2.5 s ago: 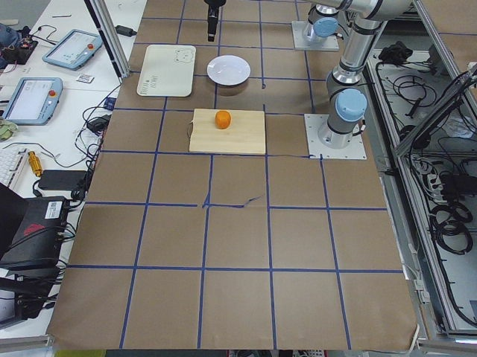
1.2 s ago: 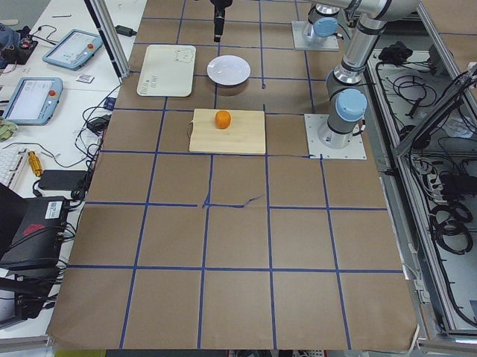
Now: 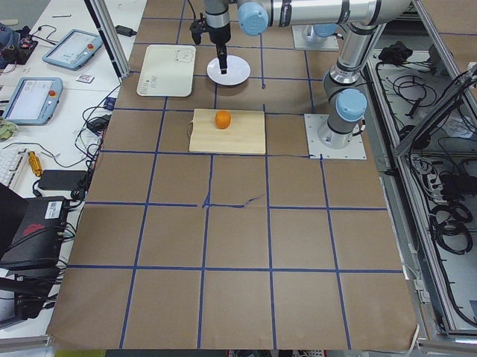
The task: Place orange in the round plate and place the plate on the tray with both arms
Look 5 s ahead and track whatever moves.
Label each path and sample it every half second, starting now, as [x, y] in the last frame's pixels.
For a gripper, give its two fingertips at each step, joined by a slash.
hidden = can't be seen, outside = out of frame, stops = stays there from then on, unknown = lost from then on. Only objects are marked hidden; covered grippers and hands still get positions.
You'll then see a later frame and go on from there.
orange: [223, 119] [223, 119] [223, 119] [223, 120] [223, 101] [223, 80] [227, 75] [230, 70] stops
robot's left gripper: [225, 74]/[223, 59] [226, 108]/[223, 94] [228, 123]/[225, 110] [225, 127]/[223, 116] [221, 116]/[219, 106] [226, 85]/[223, 75] [233, 71]/[230, 62] [229, 71]/[224, 59] [215, 49]/[210, 37] [220, 33]/[217, 19] [227, 41]/[226, 27]
robot's right gripper: outside outside outside outside outside outside outside outside outside [216, 0]/outside [221, 11]/[222, 1]

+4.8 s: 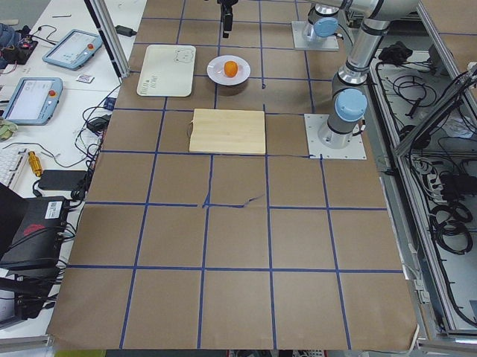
orange: [231, 69] [231, 69] [231, 69] [231, 69] [231, 69] [231, 69] [231, 69] [231, 67] [232, 65] [230, 63] [200, 54]
white round plate: [229, 70] [229, 70] [229, 70] [229, 70] [229, 70] [229, 70] [229, 70] [229, 68] [229, 65] [228, 63] [198, 54]
robot's right gripper: [219, 5]/outside [220, 18]/[221, 10] [216, 37]/[218, 32] [221, 56]/[222, 55] [217, 61]/[218, 59] [219, 63]/[220, 60] [224, 65]/[227, 62] [229, 68]/[231, 66] [235, 63]/[235, 63] [233, 58]/[233, 58] [211, 49]/[211, 49]

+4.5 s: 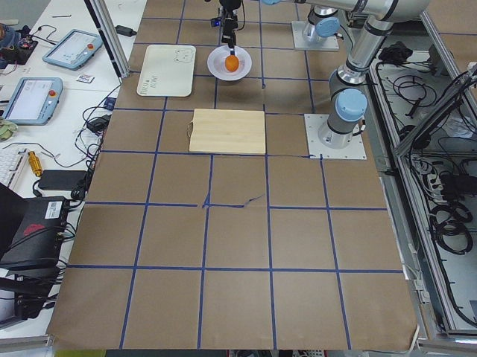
orange: [232, 63] [202, 55] [183, 56] [172, 64] [168, 67] stops
white round plate: [230, 63] [200, 54] [181, 54] [171, 61] [167, 64] stops
robot's right gripper: [234, 58]/[234, 58] [213, 49]/[213, 49] [181, 52]/[182, 52] [179, 58]/[180, 58] [173, 54]/[181, 53] [170, 38]/[176, 31] [184, 9]/outside outside outside stops

